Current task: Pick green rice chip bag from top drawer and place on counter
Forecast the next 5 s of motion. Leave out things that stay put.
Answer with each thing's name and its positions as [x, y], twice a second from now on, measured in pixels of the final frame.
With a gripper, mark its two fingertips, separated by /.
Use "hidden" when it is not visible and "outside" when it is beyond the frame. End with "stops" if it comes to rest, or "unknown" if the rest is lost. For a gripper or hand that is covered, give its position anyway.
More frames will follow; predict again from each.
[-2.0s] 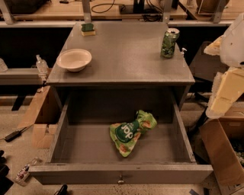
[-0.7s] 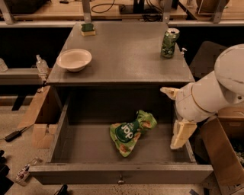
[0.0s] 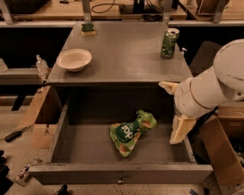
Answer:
green rice chip bag: [132, 132] [132, 132] [132, 132] [132, 132] [132, 132] [131, 131] [130, 130] [131, 130] [133, 130] [147, 115] [161, 101]
robot gripper with yellow fingers: [159, 84]/[172, 143] [140, 86]/[158, 139] [127, 91]/[149, 137] [121, 99]/[146, 142] [116, 107]/[144, 145] [115, 113]/[141, 144] [122, 120]/[138, 139] [122, 121]/[137, 138] [124, 120]/[137, 137] [137, 105]/[152, 123] [151, 91]/[167, 109]

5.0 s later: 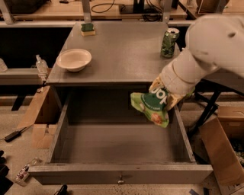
green rice chip bag: [161, 101] [158, 75] [158, 38] [157, 38] [145, 30] [132, 23] [125, 21] [125, 23] [124, 26] [123, 27] [121, 27]
robot gripper with yellow fingers: [151, 91]/[167, 109] [149, 66]/[166, 85] [148, 29]/[165, 50] [147, 28]/[164, 49] [135, 21]/[152, 41] [123, 14]/[138, 32] [117, 10]/[131, 28] [119, 13]/[130, 30] [119, 16]/[128, 33] [118, 18]/[127, 34] [116, 17]/[127, 33]

